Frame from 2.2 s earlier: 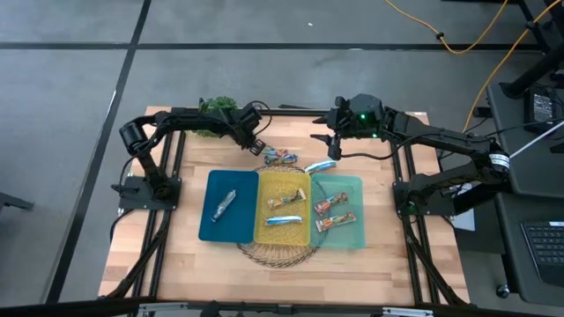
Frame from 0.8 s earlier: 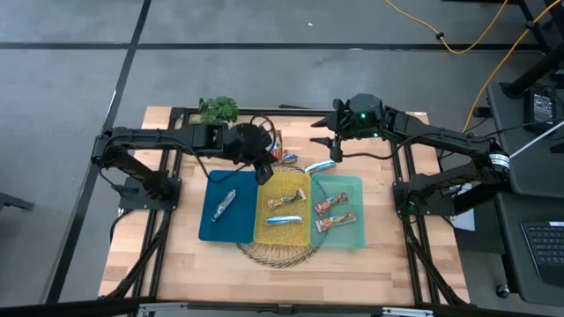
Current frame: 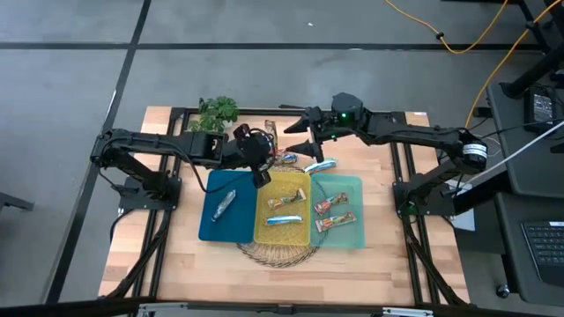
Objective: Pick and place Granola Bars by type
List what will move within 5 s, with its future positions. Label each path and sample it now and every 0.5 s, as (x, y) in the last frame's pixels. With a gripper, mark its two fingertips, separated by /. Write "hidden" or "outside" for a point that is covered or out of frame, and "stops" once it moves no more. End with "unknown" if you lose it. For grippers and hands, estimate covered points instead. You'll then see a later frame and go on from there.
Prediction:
red and blue granola bar: (271, 137) (269, 132) (268, 128) (270, 127) (272, 128) (274, 128) (275, 129) (284, 137) (304, 156) (329, 178) (341, 199)
robot's left gripper: (271, 153)/(271, 153) (269, 149)/(269, 149) (269, 141)/(269, 142) (271, 141)/(271, 142) (276, 143)/(276, 144) (276, 143)/(276, 144) (275, 143)/(276, 146) (258, 135)/(263, 145) (239, 136)/(244, 144) stops
robot's right gripper: (287, 148)/(285, 132) (287, 126)/(288, 114) (284, 127)/(280, 116) (282, 127)/(276, 118) (277, 120)/(272, 111) (275, 119)/(273, 115) (275, 117)/(274, 116) (280, 121)/(279, 119) (298, 153)/(297, 152) (326, 171)/(327, 169) (330, 188)/(331, 186)

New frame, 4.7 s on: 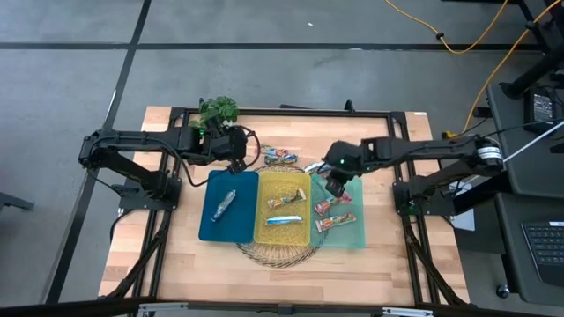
red and blue granola bar: (338, 188) (342, 201) (342, 201) (341, 198) (340, 193) stops
red and blue granola bar: (272, 151) (272, 151) (272, 151) (272, 151) (272, 151) (272, 151) (272, 151) (271, 152) (270, 152) (271, 146) (271, 122)
robot's left gripper: (237, 133)/(241, 142) (239, 136)/(242, 144) (239, 136)/(243, 144) (244, 136)/(247, 144) (260, 130)/(263, 142) (265, 133)/(267, 148) (266, 140)/(267, 154) (265, 142)/(266, 155) (263, 147)/(264, 151) (262, 143)/(263, 145) (262, 124)/(263, 126)
robot's right gripper: (328, 179)/(329, 176) (332, 190)/(333, 188) (331, 190)/(332, 188) (329, 192)/(334, 186) (315, 171)/(323, 160) (313, 146)/(320, 133) (317, 144)/(324, 132) (317, 144)/(324, 132) (317, 144)/(324, 132) (324, 147)/(331, 135) (316, 142)/(323, 129)

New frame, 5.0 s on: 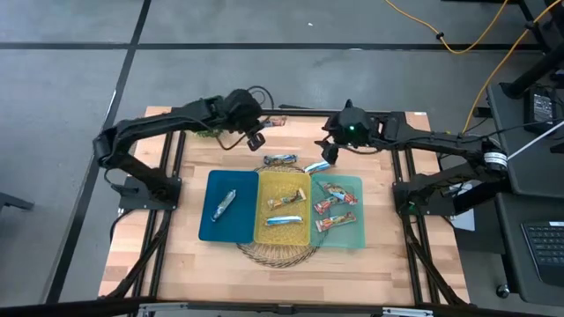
red and blue granola bar: (271, 122) (279, 114) (285, 115) (285, 115) (286, 115) (288, 114) (308, 129) (333, 148) (344, 185) (341, 219) (339, 234)
robot's left gripper: (262, 124)/(263, 126) (273, 117)/(274, 119) (277, 118)/(278, 120) (277, 118)/(278, 119) (277, 117)/(278, 119) (277, 118)/(278, 120) (271, 121)/(275, 131) (264, 120)/(269, 131) (264, 121)/(269, 132) (261, 124)/(266, 135) (263, 127)/(266, 138)
robot's right gripper: (316, 142)/(323, 129) (308, 134)/(312, 120) (309, 128)/(312, 112) (298, 128)/(301, 111) (284, 121)/(286, 106) (284, 116)/(285, 112) (294, 116)/(294, 112) (329, 141)/(329, 137) (342, 187)/(343, 183) (335, 216)/(336, 213) (339, 237)/(340, 233)

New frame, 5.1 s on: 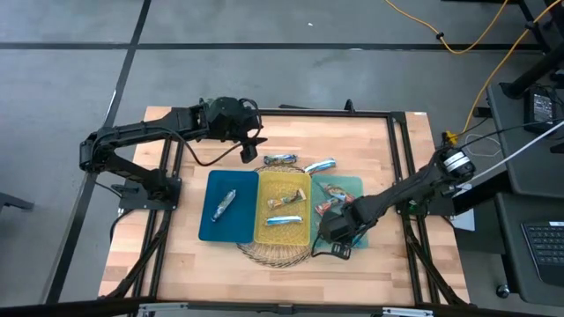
dark blue granola bar: (280, 159) (280, 159) (280, 159) (280, 159) (280, 159) (280, 159) (282, 161) (282, 161) (289, 147) (289, 127) (277, 110)
robot's left gripper: (263, 127)/(266, 138) (262, 127)/(266, 138) (264, 130)/(267, 142) (271, 145)/(273, 156) (272, 154)/(273, 164) (273, 158)/(275, 167) (274, 159)/(275, 163) (274, 160)/(274, 161) (281, 151)/(281, 151) (278, 127)/(278, 127) (262, 112)/(262, 112)
robot's right gripper: (339, 240)/(340, 236) (329, 242)/(331, 235) (331, 241)/(336, 230) (328, 200)/(334, 189) (329, 177)/(333, 165) (326, 160)/(330, 148) (326, 157)/(330, 145) (327, 155)/(330, 143) stops

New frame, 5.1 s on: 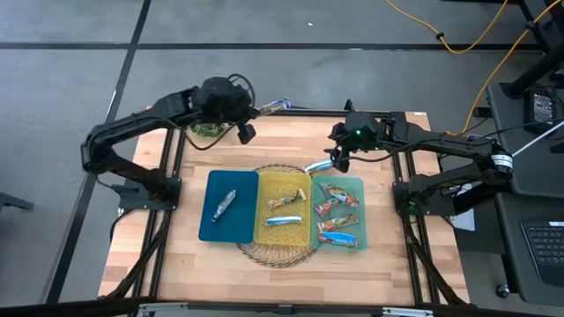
dark blue granola bar: (274, 107) (256, 122) (246, 152) (237, 180) (232, 201) (232, 212) stops
robot's left gripper: (258, 111)/(258, 111) (240, 126)/(240, 126) (228, 154)/(228, 154) (224, 182)/(224, 182) (217, 202)/(217, 203) (224, 214)/(224, 214) (221, 216)/(221, 217) (222, 216)/(223, 220) (229, 209)/(231, 219) (234, 195)/(237, 204) (238, 188)/(242, 196)
robot's right gripper: (325, 151)/(329, 138) (322, 148)/(326, 136) (320, 146)/(324, 134) (319, 145)/(324, 133) (319, 145)/(324, 133) (320, 146)/(324, 133) (320, 146)/(324, 134) (320, 145)/(324, 133) (324, 152)/(327, 139) (325, 155)/(327, 139) (323, 165)/(321, 149)

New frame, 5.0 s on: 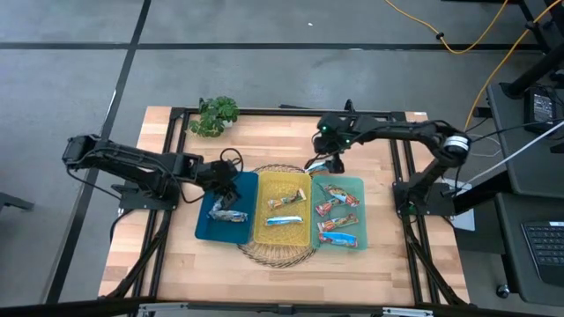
light blue and white granola bar: (320, 166) (320, 166) (319, 163) (319, 157) (322, 143) (321, 139) (321, 141) (320, 148) (318, 153) (311, 157) (291, 170)
robot's right gripper: (323, 165)/(321, 149) (322, 170)/(320, 155) (322, 166)/(321, 159) (323, 163)/(323, 159) (325, 146)/(326, 142) (325, 143)/(326, 139) (325, 144)/(325, 139) (327, 153)/(327, 148) (322, 152)/(322, 146) (317, 160)/(316, 155) (298, 170)/(297, 164)

